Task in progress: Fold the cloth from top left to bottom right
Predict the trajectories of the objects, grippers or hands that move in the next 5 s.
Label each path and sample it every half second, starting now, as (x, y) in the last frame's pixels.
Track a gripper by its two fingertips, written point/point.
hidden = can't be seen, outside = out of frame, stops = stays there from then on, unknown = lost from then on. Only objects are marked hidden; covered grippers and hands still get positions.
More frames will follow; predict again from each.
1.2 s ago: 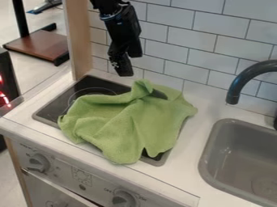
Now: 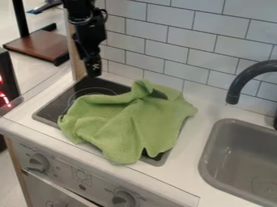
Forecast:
green cloth: (128, 120) (128, 120) (128, 120) (128, 120) (127, 121) (122, 119) (117, 118) (115, 115) (118, 116) (122, 123) (124, 126)
black robot gripper: (94, 76)/(85, 60) (72, 88)/(53, 72) (67, 103)/(48, 88) (69, 117)/(50, 104) (66, 117)/(55, 109) (65, 103)/(57, 97) (64, 89)/(58, 84) (74, 74)/(70, 71) (94, 78)/(90, 76) (115, 109)/(111, 106) (125, 128)/(121, 125)

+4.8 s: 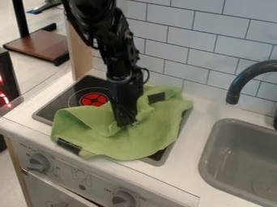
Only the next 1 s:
black robot gripper: (124, 126)/(120, 123) (127, 132)/(122, 129) (136, 131)/(122, 115)

